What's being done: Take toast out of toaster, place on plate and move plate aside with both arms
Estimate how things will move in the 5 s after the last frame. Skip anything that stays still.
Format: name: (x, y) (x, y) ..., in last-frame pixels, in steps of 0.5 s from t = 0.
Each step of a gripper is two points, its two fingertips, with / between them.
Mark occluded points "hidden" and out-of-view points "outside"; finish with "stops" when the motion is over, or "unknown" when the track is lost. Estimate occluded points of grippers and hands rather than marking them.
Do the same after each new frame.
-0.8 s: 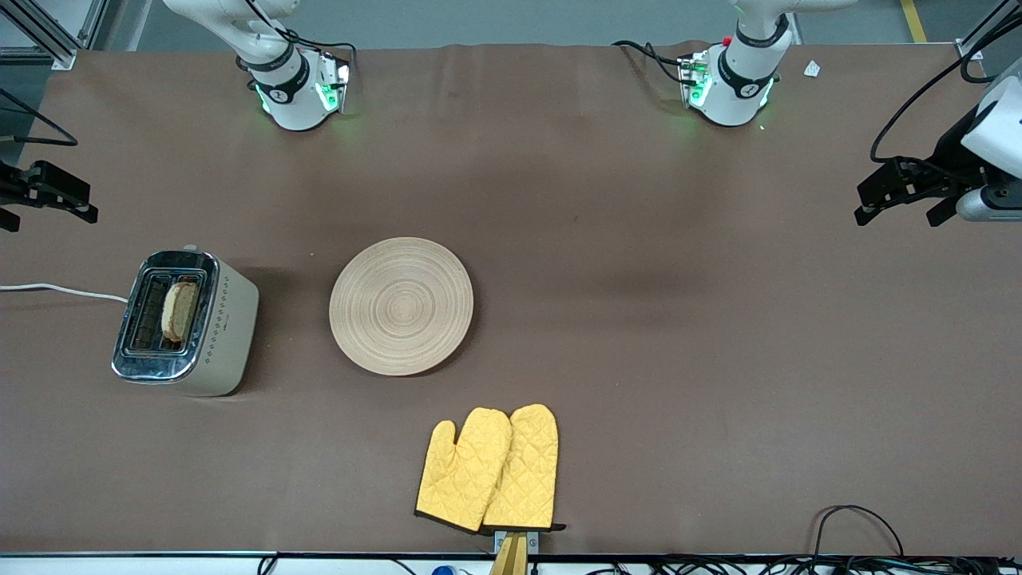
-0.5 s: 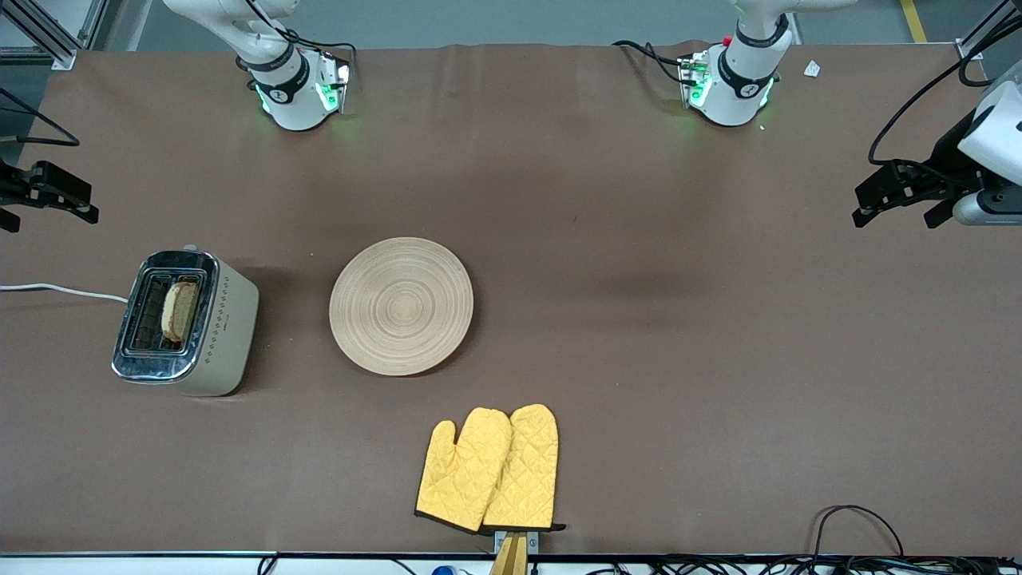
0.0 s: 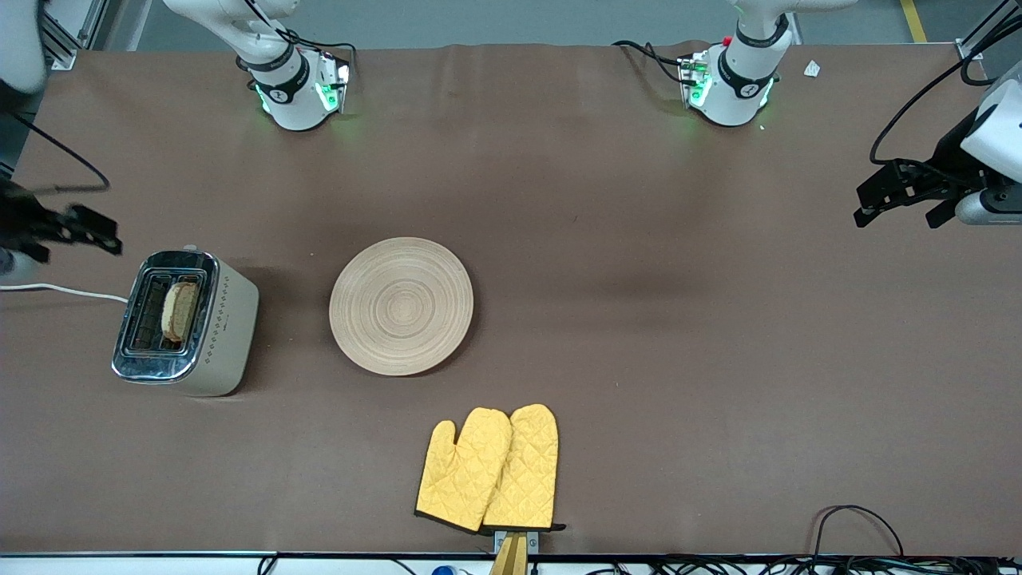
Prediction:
slice of toast: (179, 313) (179, 313) (179, 313) (179, 313) (157, 312) (265, 315) (375, 313) (380, 310) (361, 308) (370, 308) (370, 308)
robot's left gripper: (859, 222)/(926, 223) (858, 220)/(925, 222) (855, 222)/(922, 224) (855, 223)/(921, 224) (855, 223)/(921, 224) (855, 223)/(921, 225) (800, 237)/(855, 241) (714, 286)/(750, 286) (620, 314)/(650, 311) (540, 319)/(570, 314) (462, 306)/(494, 303)
robot's right gripper: (55, 260)/(121, 253) (122, 302)/(175, 296) (143, 302)/(181, 298) (168, 303)/(190, 301) (130, 308)/(135, 307) (250, 305)/(253, 305) (370, 298)/(373, 297) (339, 307)/(341, 307) (332, 292)/(352, 289) (305, 299)/(337, 292) (177, 282)/(224, 266)

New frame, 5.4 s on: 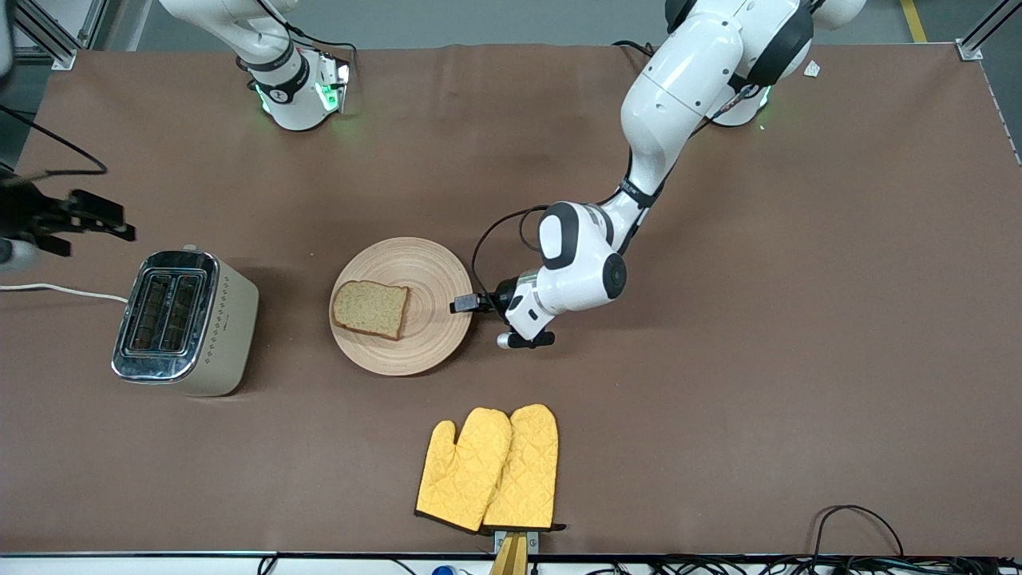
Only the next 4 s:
slice of toast: (370, 308) (379, 311) (387, 315) (469, 316) (634, 316) (681, 323) (714, 329) stops
round wooden plate: (401, 305) (409, 309) (417, 313) (501, 316) (672, 319) (716, 325) (746, 331) stops
robot's left gripper: (449, 308)/(480, 307) (446, 304)/(463, 306) (450, 311)/(453, 312) (547, 329)/(550, 331) (745, 336)/(745, 338) (806, 334)/(806, 336) (810, 343)/(810, 345) (835, 355)/(849, 369) (812, 335)/(867, 362)
robot's right gripper: (76, 250)/(134, 236) outside/(56, 219) outside/(64, 211) (11, 230)/(80, 231) stops

